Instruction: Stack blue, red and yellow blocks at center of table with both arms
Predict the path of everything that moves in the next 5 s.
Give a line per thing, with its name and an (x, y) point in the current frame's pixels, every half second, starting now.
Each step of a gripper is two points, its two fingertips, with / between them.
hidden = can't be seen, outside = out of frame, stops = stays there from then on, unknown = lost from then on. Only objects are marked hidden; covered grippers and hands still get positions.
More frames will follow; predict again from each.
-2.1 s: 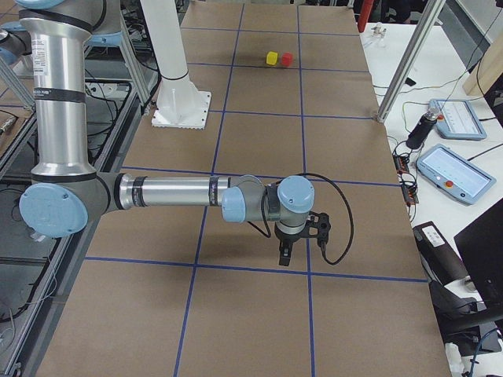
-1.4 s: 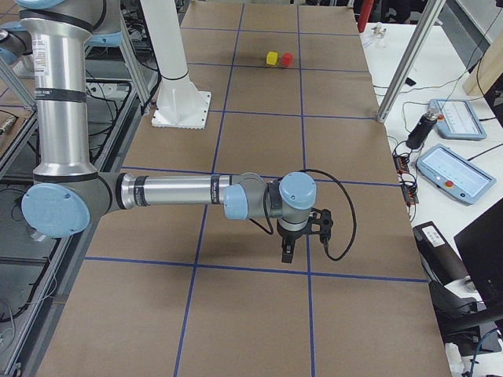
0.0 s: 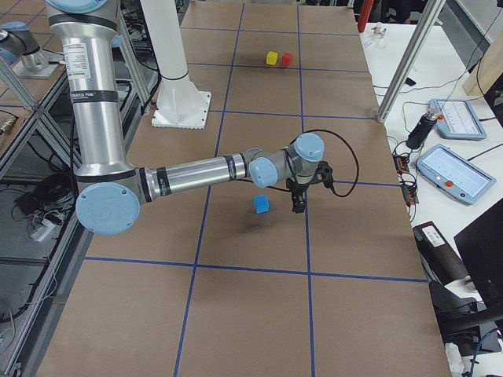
blue block: (261, 204) (261, 204) (261, 204) (261, 204) (275, 182) (290, 158) (302, 135) (297, 120) (292, 108) (288, 109) (287, 110)
robot's right gripper: (289, 188)/(295, 210) (273, 186)/(279, 206) (263, 191)/(269, 210) (257, 192)/(263, 211) (260, 200)/(263, 211) (277, 178)/(280, 189) (301, 130)/(305, 139) (299, 109)/(300, 117) (290, 103)/(290, 110) (286, 104)/(287, 111) (286, 102)/(287, 113)

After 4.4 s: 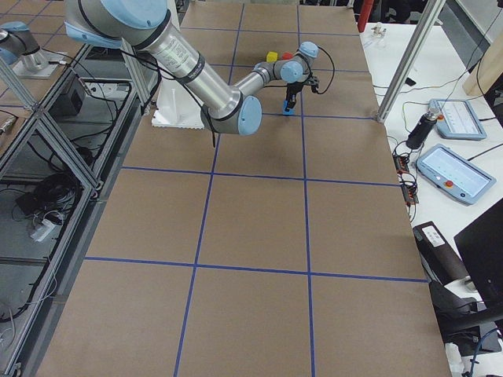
robot's left gripper: outside/(300, 5) outside/(300, 5) outside/(303, 6) (302, 20)/(300, 27) (293, 41)/(289, 49) (289, 51)/(284, 58) (289, 52)/(284, 60) (290, 55)/(285, 62) (289, 58)/(286, 63) (290, 58)/(288, 63) (295, 59)/(293, 64)
robot's right gripper: (286, 104)/(287, 111) (286, 103)/(287, 113) (293, 96)/(293, 109) (311, 108)/(312, 122) (320, 134)/(324, 150) (320, 141)/(324, 157) (319, 139)/(323, 155) (319, 139)/(323, 155) (319, 140)/(323, 156) (319, 140)/(323, 156) (323, 144)/(327, 161)

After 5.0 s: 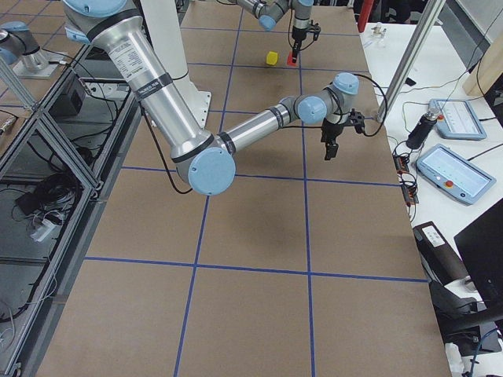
red block: (292, 59) (291, 73) (290, 87) (289, 98) stops
robot's left gripper: (295, 59)/(293, 64) (293, 81)/(293, 86) (292, 94)/(292, 100) (291, 97)/(291, 103) (290, 98)/(290, 104) (290, 97)/(290, 107) (292, 93)/(292, 103) (290, 67)/(290, 76) (285, 46)/(283, 55) (281, 43)/(278, 51) (281, 46)/(278, 55)
robot's right gripper: (323, 144)/(327, 160) (329, 174)/(336, 194) (327, 197)/(333, 221) stops

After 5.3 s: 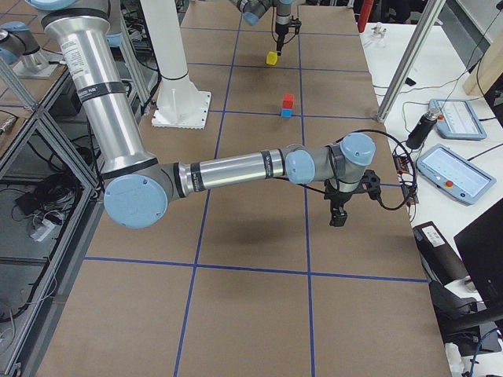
yellow block: (272, 58) (272, 58) (272, 58) (272, 58) (274, 54) (276, 50) (280, 55) (285, 74) (288, 85) (290, 89) (290, 90)
robot's left gripper: (280, 48)/(278, 56) (277, 51)/(274, 59) (274, 53)/(270, 62) (271, 57)/(269, 63) (271, 55)/(269, 60) (274, 46)/(272, 52) (279, 51)/(279, 58) (283, 73)/(284, 80) (287, 85)/(287, 91) stops

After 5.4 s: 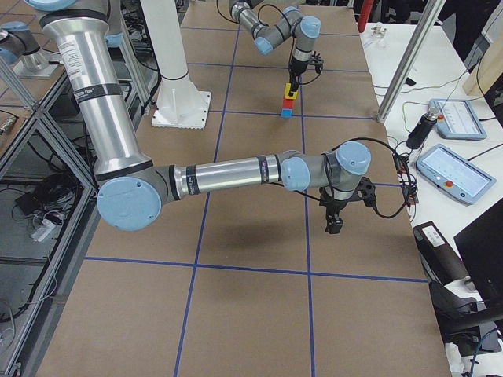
robot's left gripper: (289, 90)/(289, 96) (289, 90)/(289, 97) (288, 90)/(289, 97) (288, 90)/(288, 97) (288, 85)/(289, 97) (283, 60)/(283, 70) (279, 23)/(276, 32) outside/(296, 5) outside/(293, 2) stops
robot's right gripper: (322, 206)/(328, 230) (322, 206)/(328, 230) (322, 206)/(328, 230) (323, 205)/(329, 229) (324, 204)/(330, 228) (325, 206)/(331, 230) (324, 214)/(329, 239) (316, 226)/(318, 253) (304, 233)/(304, 260) (298, 237)/(298, 265) (295, 243)/(294, 272)

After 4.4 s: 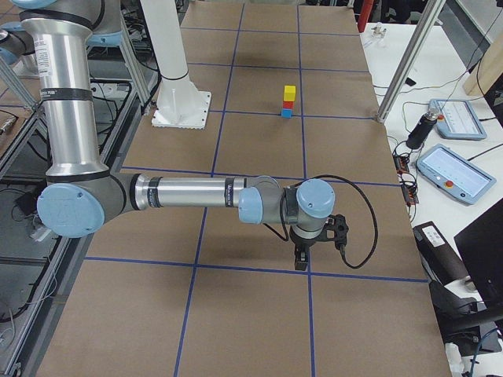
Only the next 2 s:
robot's right gripper: (298, 236)/(298, 264) (296, 242)/(294, 271) (291, 247)/(289, 277) stops

